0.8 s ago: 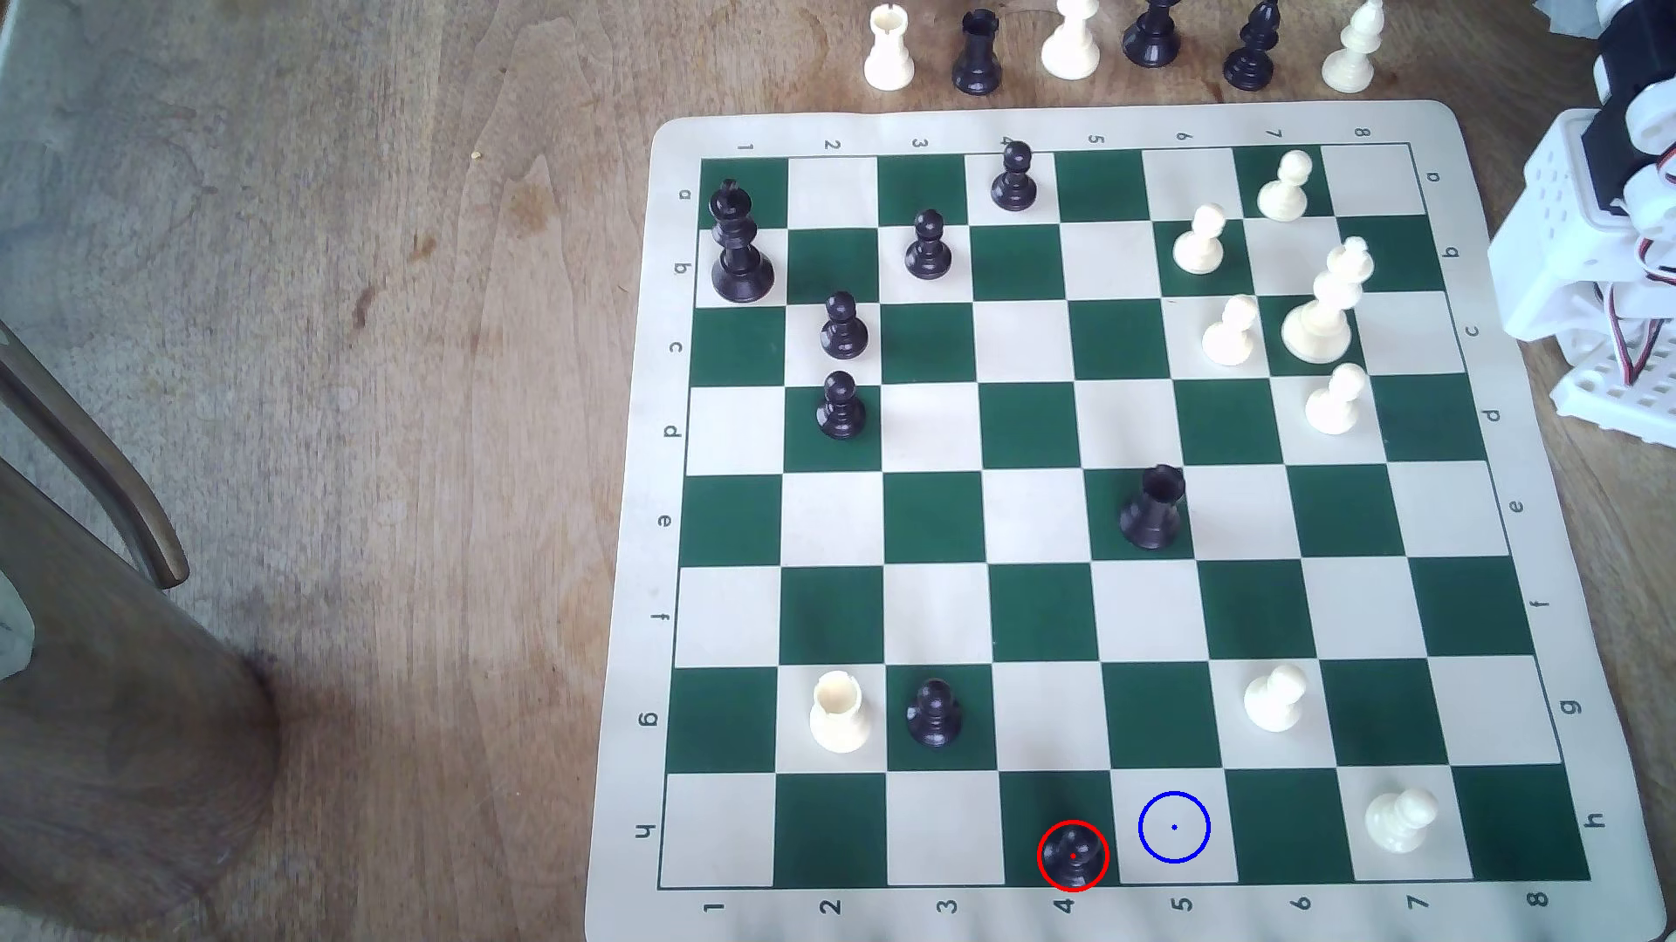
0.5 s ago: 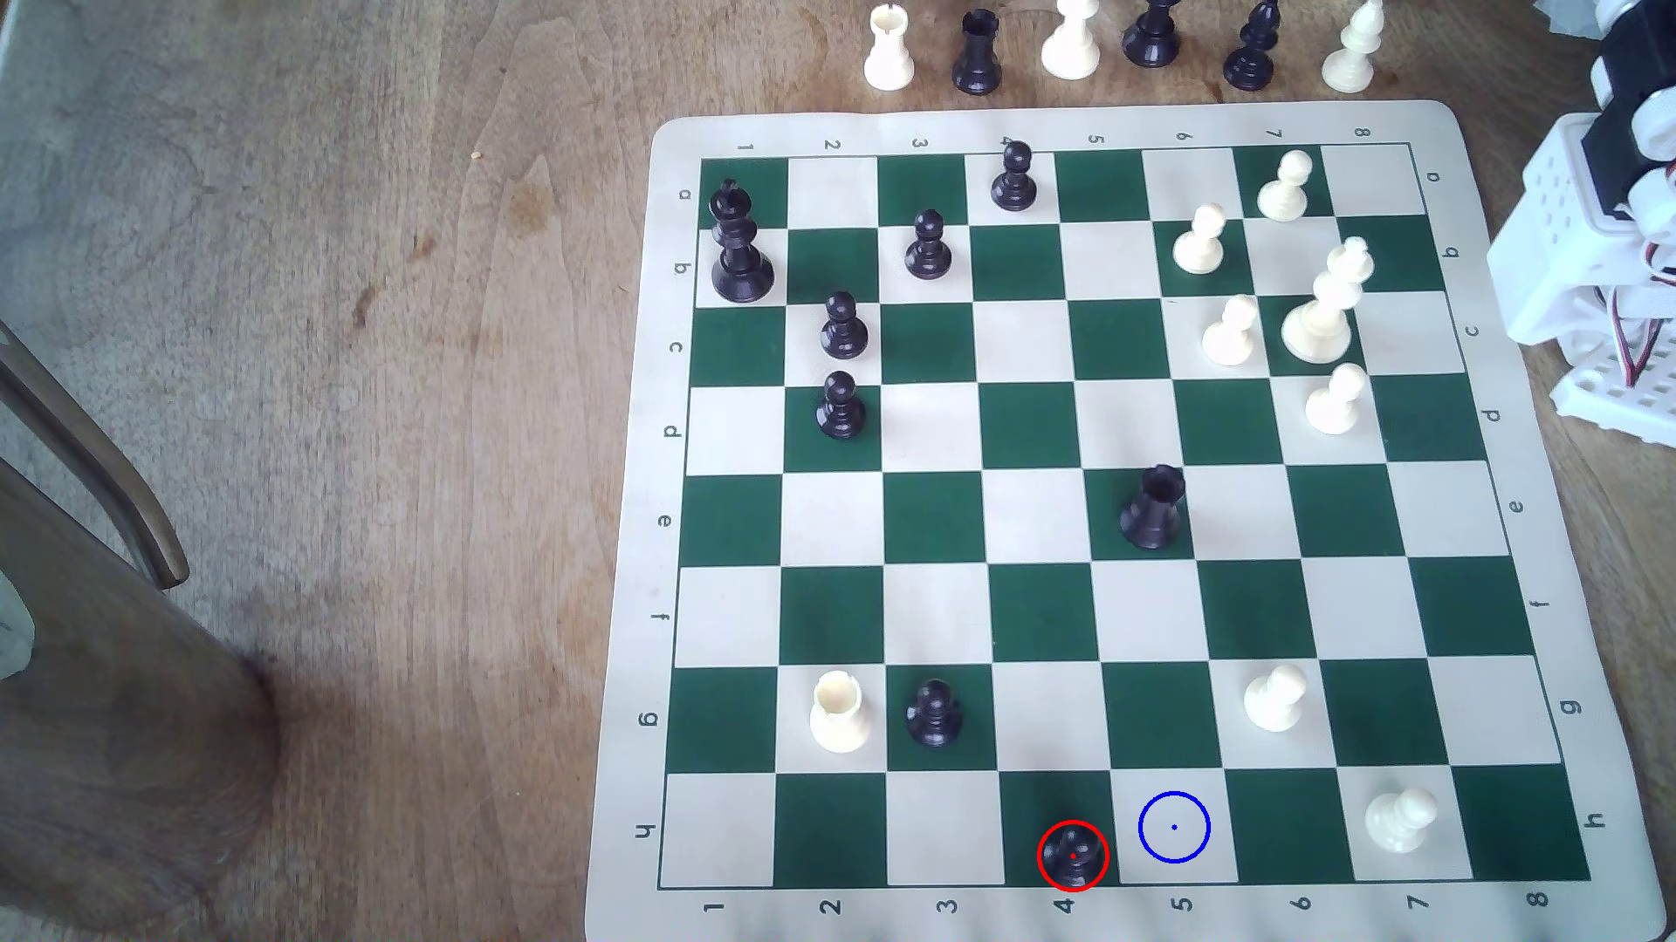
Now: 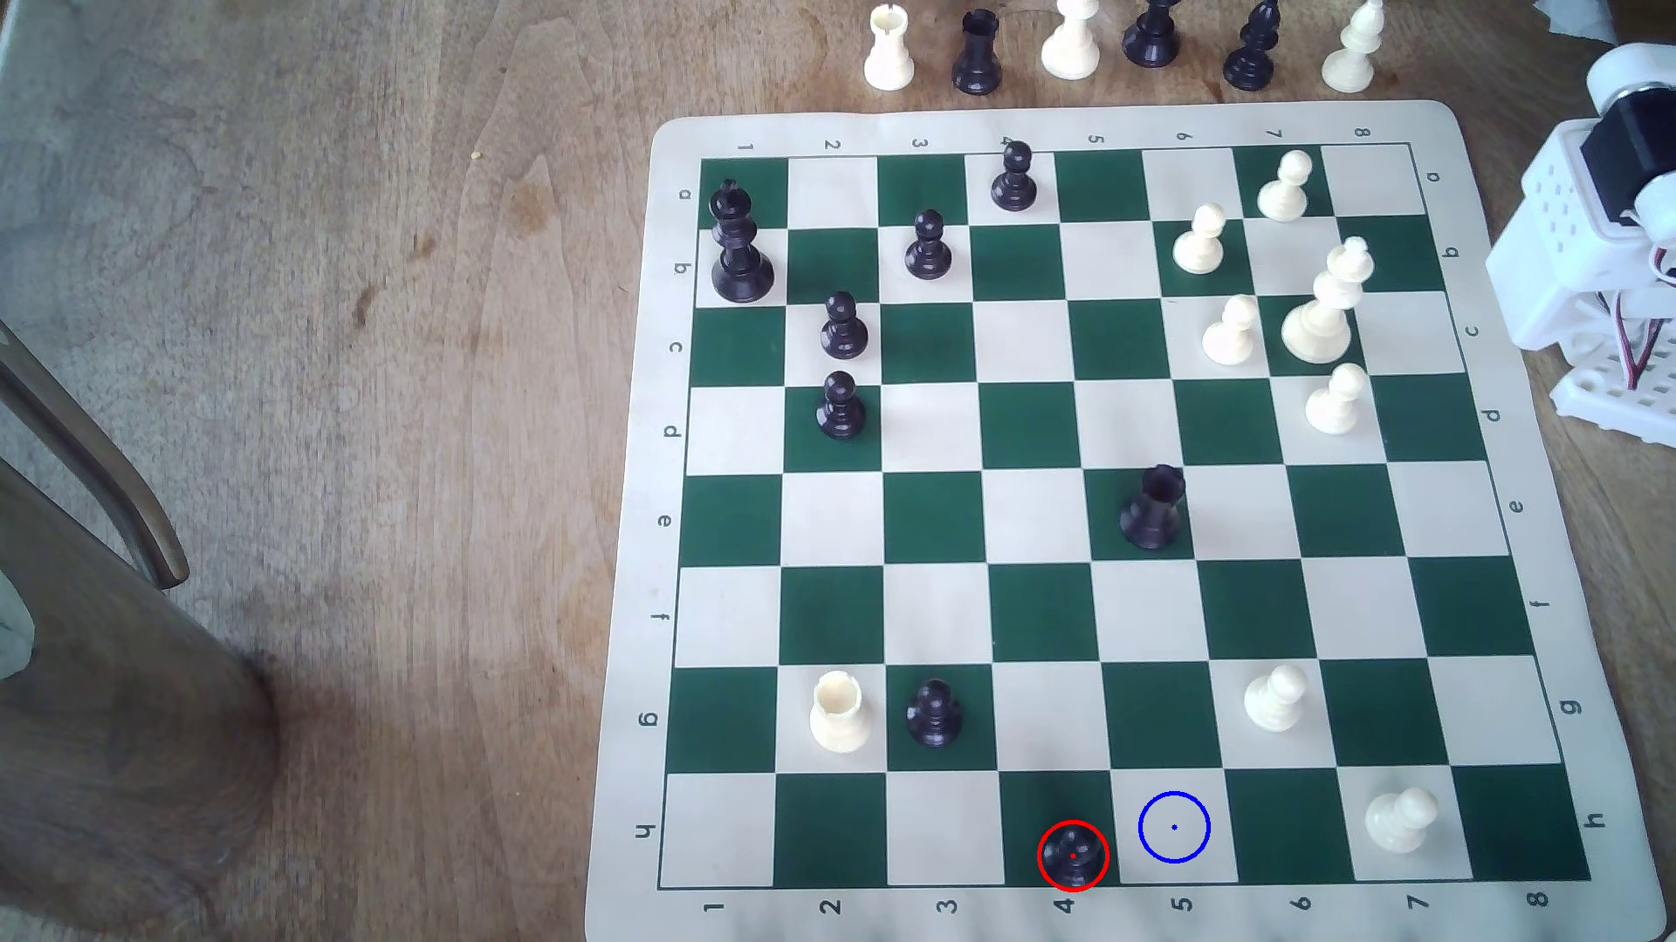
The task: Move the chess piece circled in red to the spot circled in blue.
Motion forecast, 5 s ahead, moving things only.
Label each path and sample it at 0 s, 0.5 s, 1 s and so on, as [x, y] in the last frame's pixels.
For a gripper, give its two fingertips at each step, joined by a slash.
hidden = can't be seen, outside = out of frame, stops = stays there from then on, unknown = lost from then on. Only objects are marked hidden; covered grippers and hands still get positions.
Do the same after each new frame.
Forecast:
gripper: outside outside outside [1180, 314]/[1180, 315] [1113, 575]/[1113, 576] [1143, 734]/[1160, 776] [1075, 781]/[1092, 826] [1061, 827]/[1083, 876] [1057, 800]/[1080, 855] [1055, 806]/[1077, 858] [1048, 813]/[1067, 860]

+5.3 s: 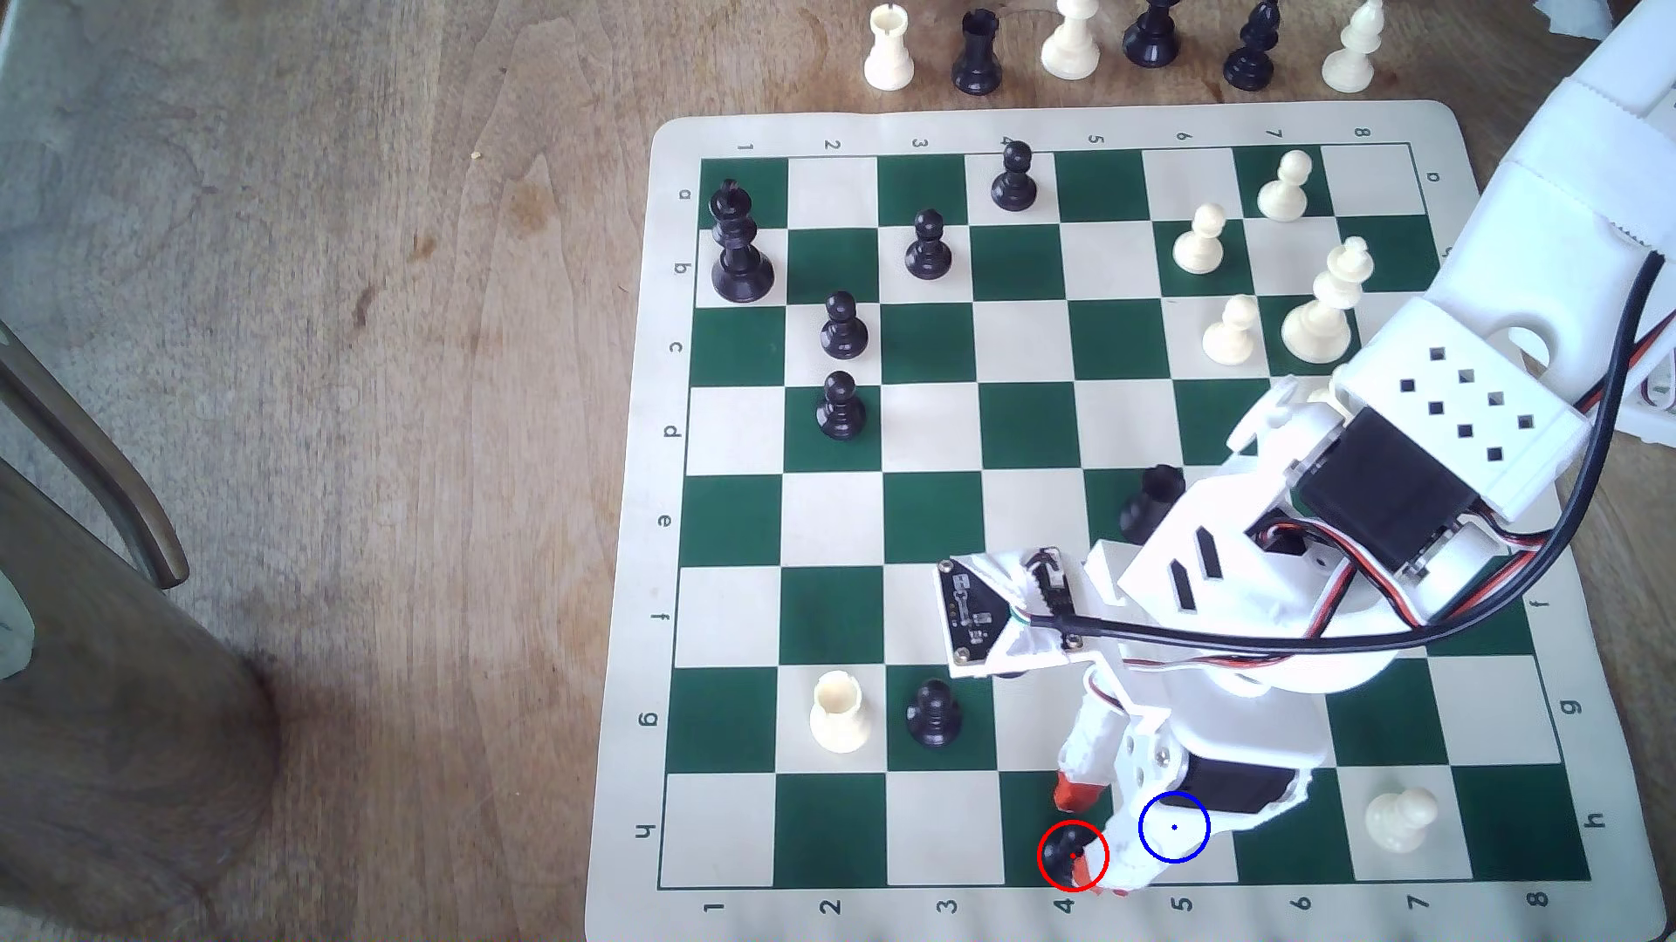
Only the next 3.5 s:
black pawn: [1071, 853] [1070, 851] [1064, 825] [1076, 794] [1120, 803] [1164, 812] [1171, 813] [1175, 823]
gripper: [1065, 826]/[1082, 866] [1059, 831]/[1074, 867] [1059, 830]/[1068, 850] [1060, 754]/[1069, 775] [1158, 745]/[1169, 764] [1174, 797]/[1185, 816] [1152, 795]/[1163, 814] [1161, 802]/[1173, 823]

